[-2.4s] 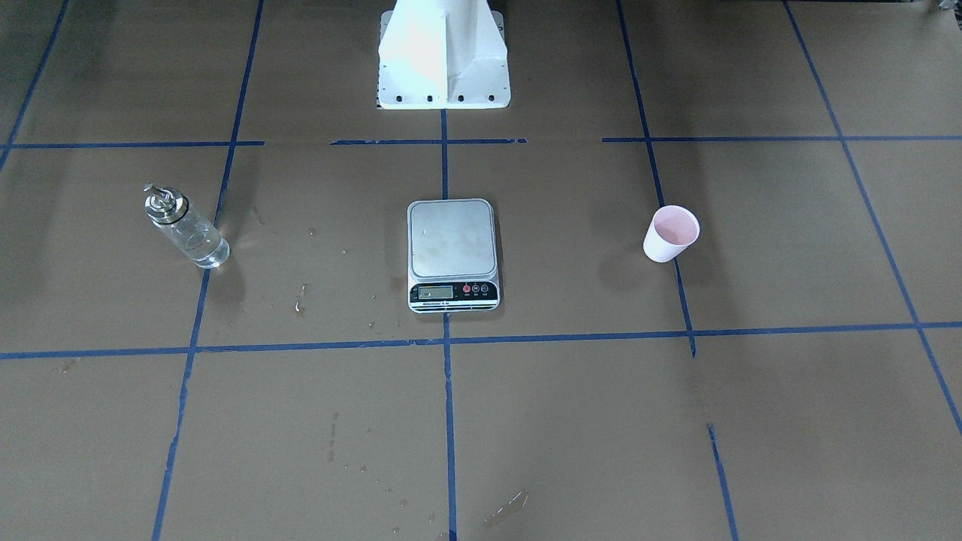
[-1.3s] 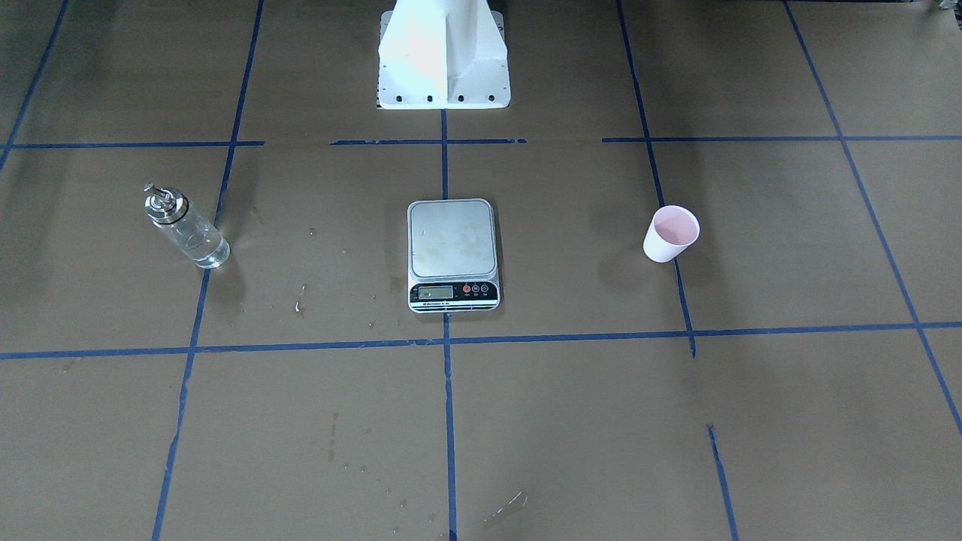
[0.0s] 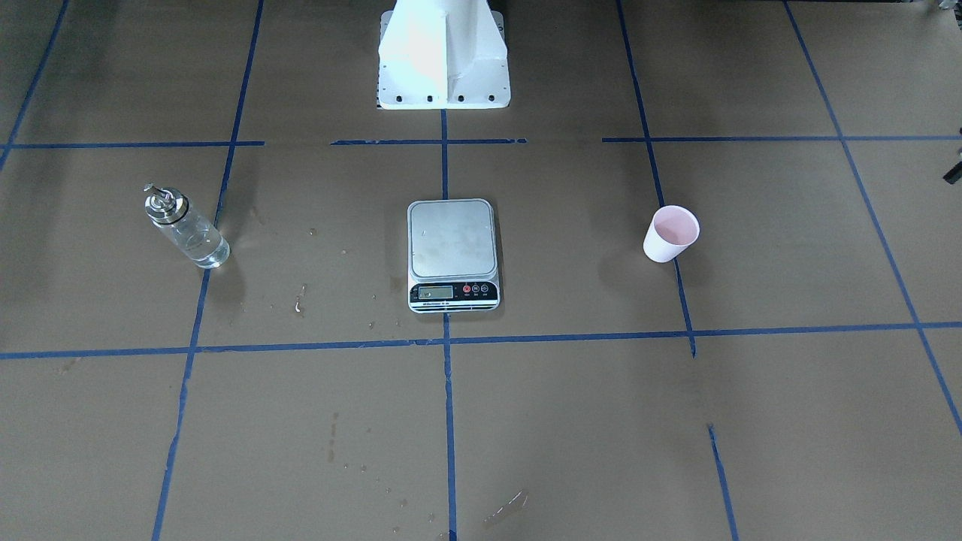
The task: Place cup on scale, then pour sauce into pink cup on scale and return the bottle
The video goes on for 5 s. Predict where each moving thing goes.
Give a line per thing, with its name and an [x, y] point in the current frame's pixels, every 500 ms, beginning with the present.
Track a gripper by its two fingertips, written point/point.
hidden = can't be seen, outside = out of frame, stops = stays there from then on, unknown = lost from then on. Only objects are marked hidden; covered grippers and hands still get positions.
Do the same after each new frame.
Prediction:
pink plastic cup: [670, 234] [670, 234] [670, 234] [670, 234] [670, 234] [664, 235] [622, 237] [579, 238] [530, 234] [481, 229] [447, 226]
robot's left gripper: outside/[922, 204] [858, 257]/[807, 221] [788, 255]/[740, 237] [721, 239]/[686, 231] [708, 239]/[681, 233] [691, 232]/[669, 228] [669, 230]/[668, 230] [587, 238]/[585, 238] [501, 226]/[500, 225] [466, 224]/[465, 223] [465, 226]/[458, 225]

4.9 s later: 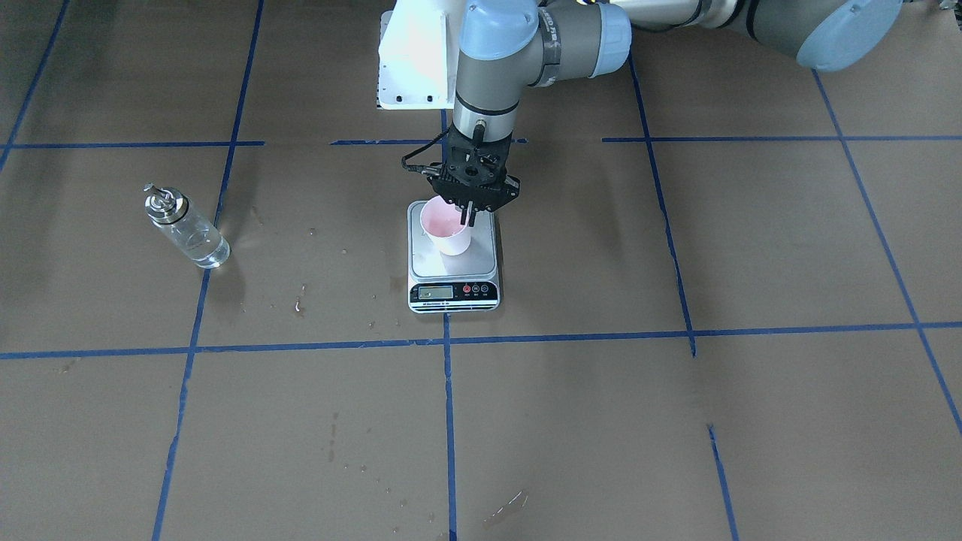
robot's left gripper: [464, 224]/[460, 223] [469, 229]/[455, 226] [526, 242]/[480, 228] [673, 242]/[615, 217] [950, 279]/[878, 247] outside outside/[953, 204] outside/[944, 196] stops
robot's right gripper: outside outside outside outside [29, 147]/outside [153, 141]/[93, 147] [233, 145]/[178, 145] [244, 169]/[192, 172] [232, 191]/[180, 195] [218, 203]/[163, 206] [214, 211]/[158, 214]

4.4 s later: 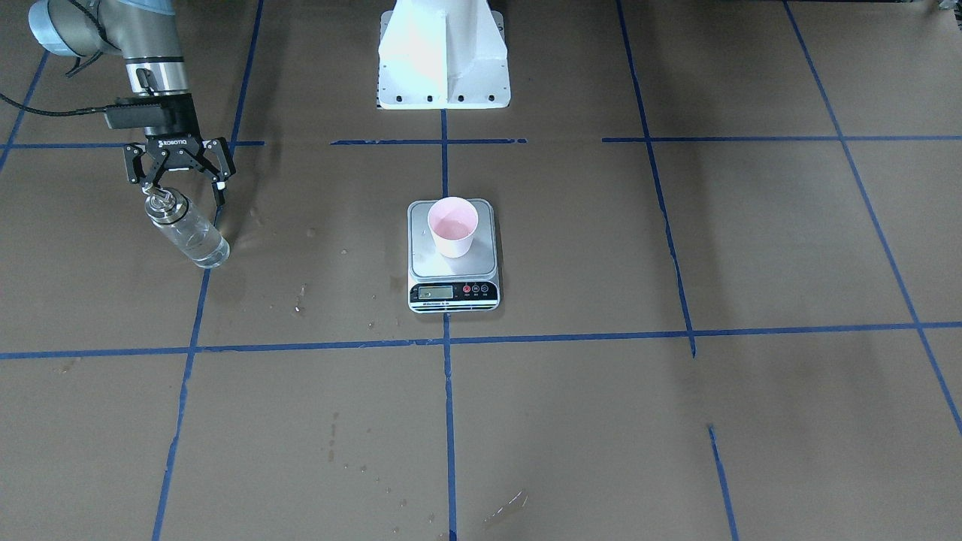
robot's left gripper: outside/[944, 196] outside/[944, 196] outside/[944, 196] outside/[944, 196] outside/[944, 196] outside/[943, 195] outside/[943, 193] outside/[943, 192] outside/[943, 192] outside/[951, 191] outside
robot's right gripper: [220, 201]/[165, 205] [214, 211]/[158, 214] [210, 216]/[153, 219] [211, 221]/[153, 223] [208, 223]/[150, 226] [208, 224]/[149, 227] [223, 236]/[165, 239] [204, 242]/[157, 243] [200, 239]/[156, 240] [204, 234]/[158, 237] [208, 242]/[157, 246]

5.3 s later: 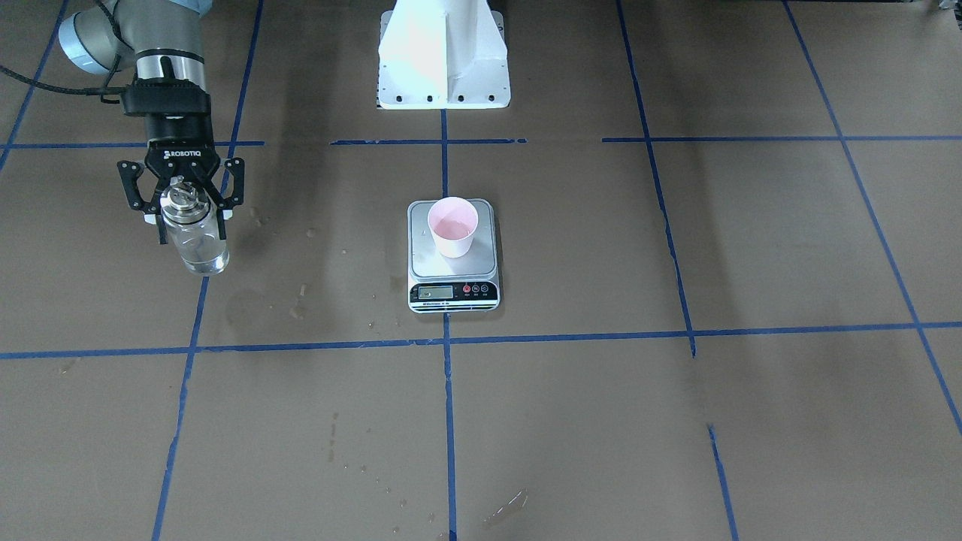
clear glass bottle with metal spout: [194, 228] [235, 219] [270, 214] [291, 223] [311, 231] [324, 233] [328, 228] [331, 222] stops
robot's right gripper: [225, 244]/[174, 248] [278, 244]/[229, 246] [312, 231]/[268, 230] [341, 233]/[311, 228] [354, 247]/[334, 240] [355, 259]/[346, 251] [358, 251]/[361, 240] [358, 247]/[365, 234] stops

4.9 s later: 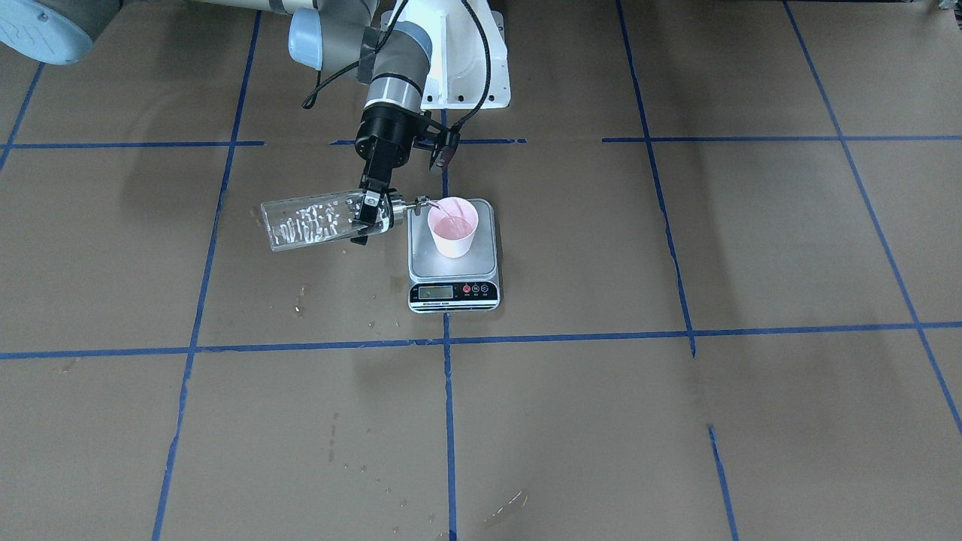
clear glass bottle with metal spout: [332, 219] [332, 219] [337, 219] [345, 218] [354, 217] [354, 207] [352, 195] [323, 193] [259, 204] [233, 212] [222, 218]
robot's right gripper: [358, 246]/[365, 233] [358, 246]/[365, 233] [359, 246]/[366, 232] [369, 241]/[367, 227] [385, 238]/[364, 227] [400, 209]/[359, 208] [396, 198]/[349, 201] [339, 213]/[294, 215] [279, 218]/[234, 217] [235, 227]/[193, 228] [226, 234]/[184, 234]

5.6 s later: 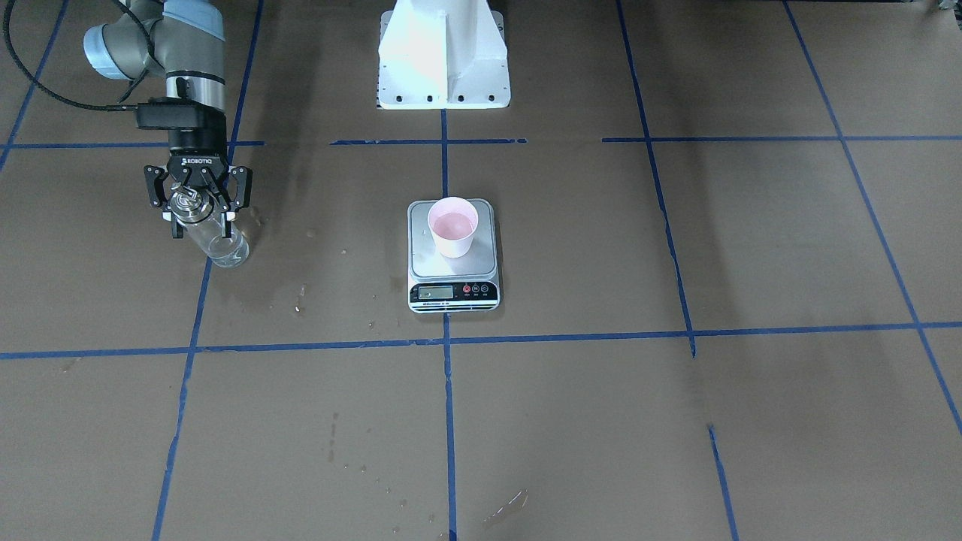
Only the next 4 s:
robot's right gripper: [226, 237]/[184, 237] [231, 235]/[179, 235] [235, 232]/[175, 232] [240, 226]/[180, 227] [256, 207]/[200, 209] [239, 203]/[182, 205] [183, 197]/[123, 201] [140, 217]/[77, 223] [60, 234]/outside

